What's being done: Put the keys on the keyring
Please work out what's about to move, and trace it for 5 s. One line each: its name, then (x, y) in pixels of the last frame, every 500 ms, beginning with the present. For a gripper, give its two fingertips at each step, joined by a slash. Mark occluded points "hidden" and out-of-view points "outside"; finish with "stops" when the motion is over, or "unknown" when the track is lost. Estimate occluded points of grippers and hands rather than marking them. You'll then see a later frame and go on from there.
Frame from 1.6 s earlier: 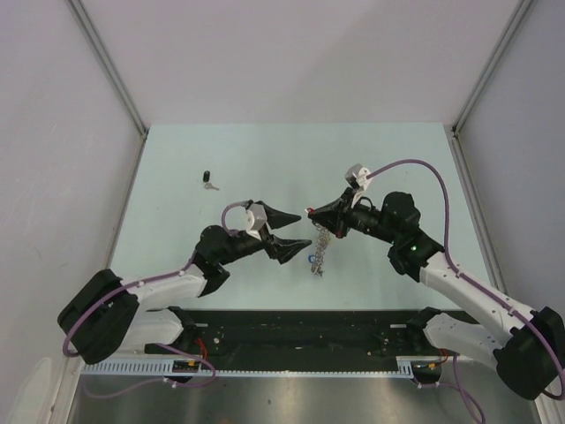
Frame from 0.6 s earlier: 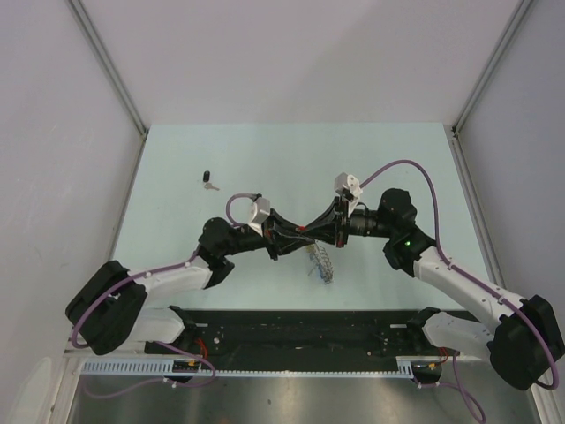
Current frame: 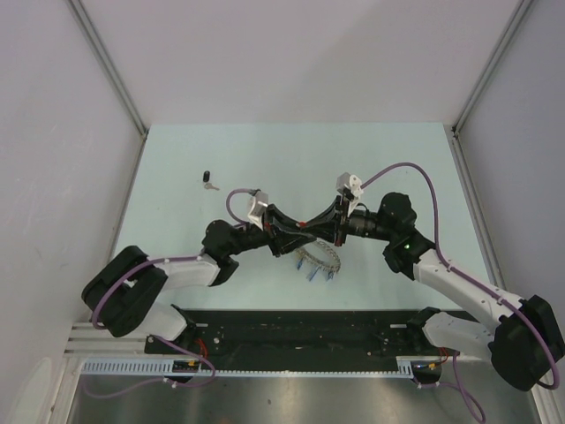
large metal keyring with keys: (318, 257) (315, 260) (312, 261) (308, 260) (305, 259) (302, 258) stops
robot's left gripper: (315, 231)/(316, 236) (316, 230)/(318, 238) (316, 229)/(317, 238) (315, 232)/(315, 234) (314, 233)/(314, 233) (310, 228)/(310, 228) (305, 223)/(305, 223) stops
robot's right gripper: (301, 226)/(301, 226) (299, 222)/(299, 222) (298, 224)/(298, 224) (297, 224)/(297, 224) (298, 224)/(299, 222) (313, 217)/(319, 204) (311, 229)/(315, 219) (307, 233)/(308, 222) (303, 231)/(304, 223) (301, 229)/(301, 229) (301, 231)/(301, 231)

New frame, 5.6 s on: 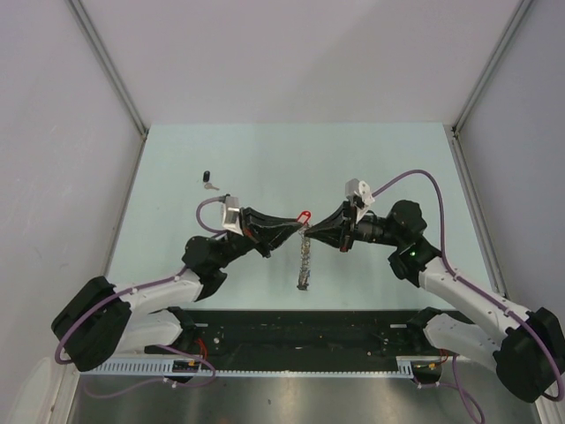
robot's left gripper: (301, 221)/(301, 221) (297, 224)/(297, 224) (299, 220)/(299, 220) (306, 227)/(306, 227) (308, 230)/(308, 230) (305, 226)/(305, 226) (297, 224)/(297, 224) (301, 220)/(301, 220) (301, 222)/(301, 222) (306, 227)/(306, 227) (307, 231)/(307, 231)
robot's right gripper: (305, 230)/(305, 230) (310, 228)/(310, 228) (309, 233)/(309, 230) (306, 234)/(308, 222) (304, 240)/(304, 234) (304, 237)/(304, 237) (308, 228)/(308, 228) (306, 226)/(306, 226) (306, 231)/(308, 226) (307, 232)/(311, 219) (306, 243)/(306, 229)

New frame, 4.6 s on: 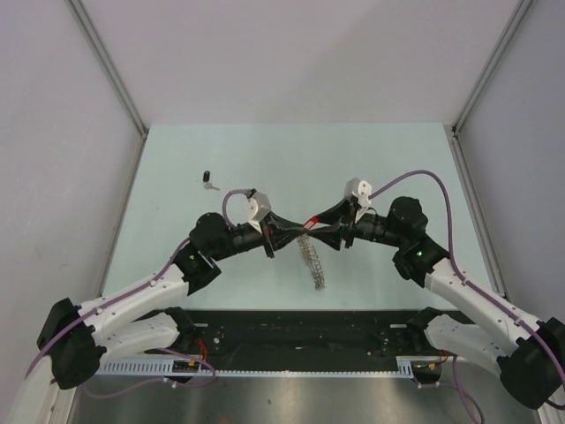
large metal keyring with keys: (311, 259) (302, 255) (304, 260) (304, 256) (305, 253) (293, 252) (294, 253) (299, 254) (298, 257) (298, 256) (298, 252)
key with red tag: (309, 224) (310, 228) (310, 229) (307, 227) (296, 220) (295, 216) (297, 215) (302, 219) stops
robot's left gripper: (306, 228)/(306, 228) (307, 231)/(307, 231) (307, 232)/(307, 232) (305, 229)/(305, 229) (292, 223)/(292, 223) (297, 219)/(297, 219) (295, 219)/(295, 219) (300, 222)/(300, 222) (303, 226)/(303, 226) (303, 227)/(303, 227) (303, 220)/(303, 220)
robot's right gripper: (308, 231)/(312, 219) (305, 244)/(306, 230) (304, 241)/(304, 239) (303, 238)/(303, 238) (304, 230)/(304, 230) (298, 231)/(298, 231) (297, 231)/(297, 231) (299, 237)/(300, 232) (298, 237)/(302, 225) stops

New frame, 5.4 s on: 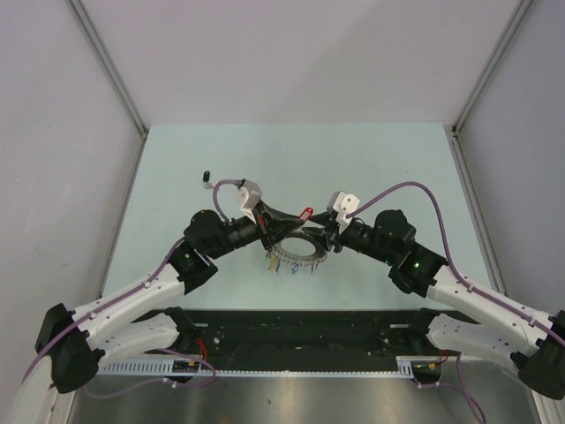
large metal keyring with keys: (298, 247) (304, 248) (300, 253) (295, 252) (301, 246) (303, 246) (306, 243) (314, 243) (318, 244) (331, 229) (348, 211)
key with red tag: (305, 216) (304, 215) (304, 214) (303, 213) (296, 211) (294, 211) (298, 212) (304, 214) (309, 215) (324, 207) (354, 190)
robot's left gripper: (303, 220)/(303, 220) (302, 219)/(302, 219) (303, 218)/(303, 218) (303, 217)/(303, 217) (294, 216)/(294, 216) (293, 216)/(293, 216) (296, 216)/(296, 216) (304, 219)/(304, 219) (309, 220)/(309, 220) (290, 215)/(297, 219) (240, 196)/(267, 202)
robot's right gripper: (303, 227)/(308, 218) (300, 228)/(304, 219) (298, 227)/(299, 224) (299, 223)/(299, 223) (302, 219)/(302, 219) (304, 218)/(304, 218) (308, 216)/(308, 216) (315, 216)/(315, 216) (320, 217)/(320, 217) (335, 205)/(335, 205) (364, 188)/(364, 188)

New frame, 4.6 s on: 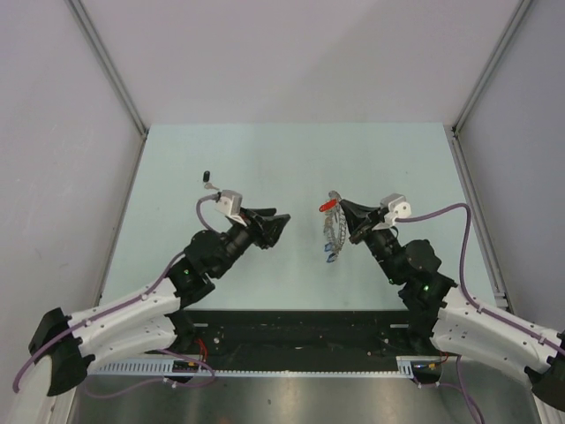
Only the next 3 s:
large metal keyring with keys: (335, 224) (352, 207) (351, 177) (378, 195) (384, 221) (384, 234) (384, 234)
key with red tag: (328, 205) (362, 185) hidden hidden (390, 250) stops
robot's left gripper: (276, 209)/(288, 214) (232, 194)/(259, 198) (209, 207)/(238, 211) (193, 206)/(224, 208) (168, 208)/(201, 207) (148, 215)/(181, 212) (143, 217)/(176, 212)
robot's right gripper: (342, 200)/(342, 200) (368, 184)/(368, 184) (365, 161)/(365, 161) (389, 176)/(390, 177) (404, 179)/(429, 188) (432, 182)/(465, 192) (452, 208)/(493, 216)

